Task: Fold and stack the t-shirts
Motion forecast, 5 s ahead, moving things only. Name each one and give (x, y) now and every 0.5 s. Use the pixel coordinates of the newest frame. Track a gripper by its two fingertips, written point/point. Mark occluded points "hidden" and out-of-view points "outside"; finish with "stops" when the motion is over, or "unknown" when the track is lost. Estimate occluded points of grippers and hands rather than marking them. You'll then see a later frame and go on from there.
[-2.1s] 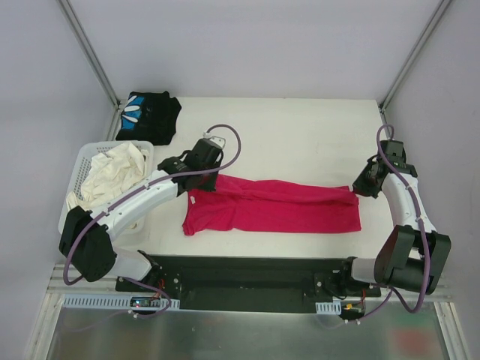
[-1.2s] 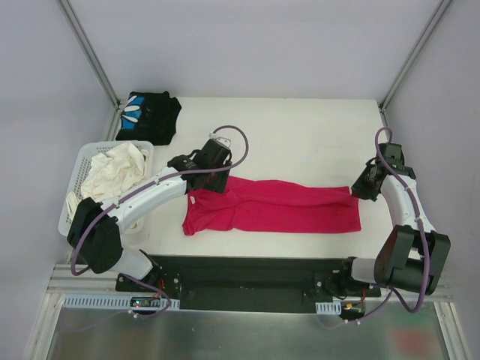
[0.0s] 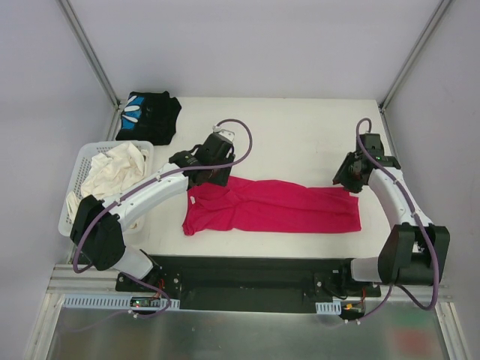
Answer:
robot's left gripper: (209, 173)/(222, 178) (216, 181)/(228, 186) (223, 184)/(234, 190) (224, 186)/(234, 191) (226, 188)/(235, 193) (231, 190)/(233, 192) (231, 193)/(231, 193) (232, 199)/(233, 199) (231, 215)/(231, 215) (232, 223)/(237, 226) (228, 193)/(235, 196)
robot's right gripper: (335, 183)/(343, 188) (318, 182)/(326, 186) (319, 181)/(327, 185) (320, 182)/(328, 185) (323, 181)/(331, 185) (327, 179)/(335, 183) stops

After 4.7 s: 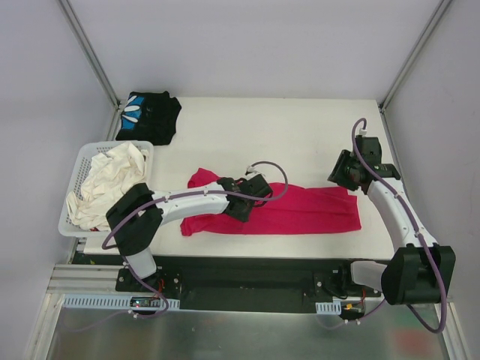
red t-shirt: (265, 207) (265, 207) (265, 207) (265, 207) (265, 206) (265, 206) (265, 205) (265, 205) (267, 203) (269, 201) (271, 199)
robot's left gripper: (235, 212)/(240, 215) (225, 185)/(231, 188) (239, 176)/(246, 179) (228, 176)/(235, 178) (219, 177)/(227, 179) (216, 180)/(223, 183) (218, 178)/(225, 180) (216, 173)/(223, 176) (214, 170)/(221, 172) (208, 165)/(216, 167) (206, 166)/(214, 168)
robot's right gripper: (330, 179)/(338, 183) (324, 180)/(332, 183) (319, 187)/(327, 191) (317, 189)/(325, 192) (317, 184)/(324, 187) (322, 177)/(330, 181) (326, 179)/(334, 184) (321, 188)/(329, 192) (316, 190)/(324, 194) (316, 183)/(324, 187) (322, 171)/(329, 175)

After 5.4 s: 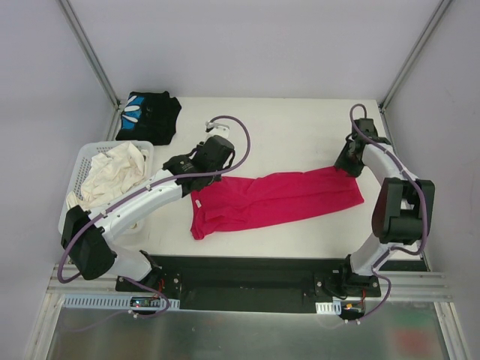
robot's right gripper: (339, 171)/(347, 175) (346, 182)/(354, 186) (348, 188)/(357, 192) (349, 184)/(357, 189) (350, 185)/(353, 186) (351, 181)/(351, 181) (353, 155)/(353, 155) (345, 151)/(345, 151) (346, 160)/(346, 160) (349, 168)/(351, 170) (351, 167)/(354, 169)

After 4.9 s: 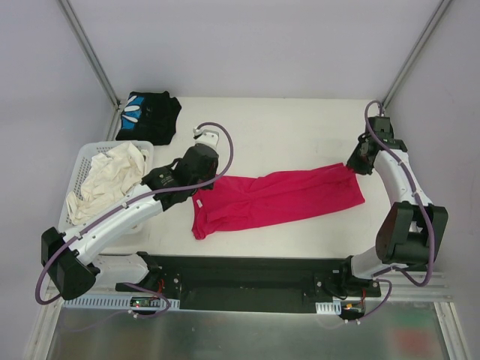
robot's left gripper: (201, 172)/(209, 174) (208, 175)/(215, 177) (226, 167)/(233, 169) (228, 168)/(235, 170) (219, 177)/(226, 178) (228, 176)/(234, 179) (225, 184)/(231, 187) (222, 184)/(228, 185) (234, 178)/(240, 180) (235, 200)/(241, 203) (236, 203)/(241, 205)
robot's right gripper: (351, 169)/(354, 170) (332, 165)/(335, 167) (313, 162)/(316, 163) (303, 178)/(306, 179) (286, 184)/(289, 184) (303, 192)/(306, 192) (301, 180)/(305, 181) (302, 176)/(307, 176) (301, 172)/(305, 173) (312, 176)/(316, 177) (321, 170)/(326, 171)

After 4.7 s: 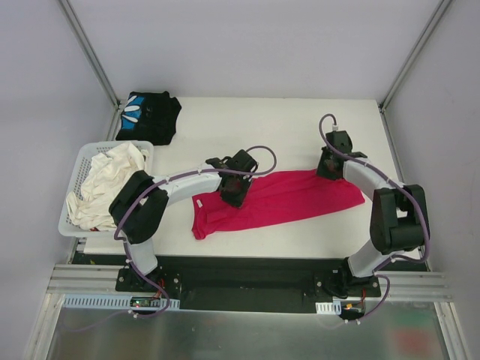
red t-shirt: (272, 198) (272, 198) (272, 198) (270, 198) (268, 199) (263, 201) (259, 203) stops
robot's left gripper: (234, 204)/(239, 207) (240, 200)/(245, 202) (240, 205)/(245, 206) (240, 205)/(244, 206) (234, 204)/(239, 205) (230, 188)/(235, 189) (226, 182)/(231, 183) (213, 198)/(218, 198) (213, 205)/(219, 205) (215, 208)/(220, 208) (211, 204)/(216, 204)
robot's right gripper: (319, 174)/(323, 175) (325, 170)/(329, 171) (325, 174)/(329, 175) (324, 174)/(328, 175) (321, 181)/(324, 183) (313, 195)/(318, 197) (307, 209)/(312, 211) (307, 188)/(311, 189) (311, 177)/(316, 178) (321, 152)/(327, 155) (316, 182)/(325, 185)

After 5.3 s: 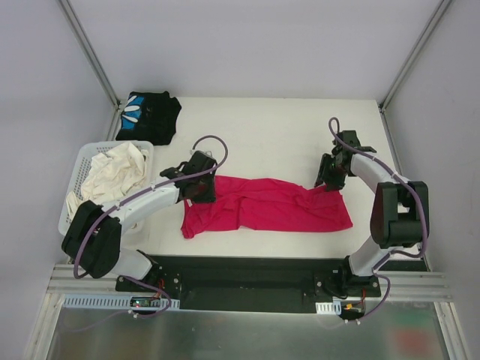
red t-shirt: (259, 205) (261, 206) (262, 206) (262, 206) (262, 206) (263, 205) (262, 205) (262, 199) (263, 189) (263, 179) (262, 172)
robot's left gripper: (209, 200)/(214, 200) (206, 198)/(211, 198) (202, 201)/(208, 201) (206, 203)/(214, 203) (205, 209)/(212, 209) (205, 205)/(212, 205) (202, 202)/(209, 202) (201, 200)/(208, 200) (203, 191)/(209, 190) (208, 164)/(214, 163) (212, 143)/(218, 143)
robot's right gripper: (316, 186)/(326, 189) (327, 196)/(336, 199) (336, 194)/(346, 197) (336, 193)/(346, 196) (336, 192)/(347, 196) (337, 195)/(348, 199) (329, 147)/(341, 148) (312, 177)/(325, 179) (314, 174)/(329, 177) (315, 184)/(331, 185) (311, 194)/(329, 195)

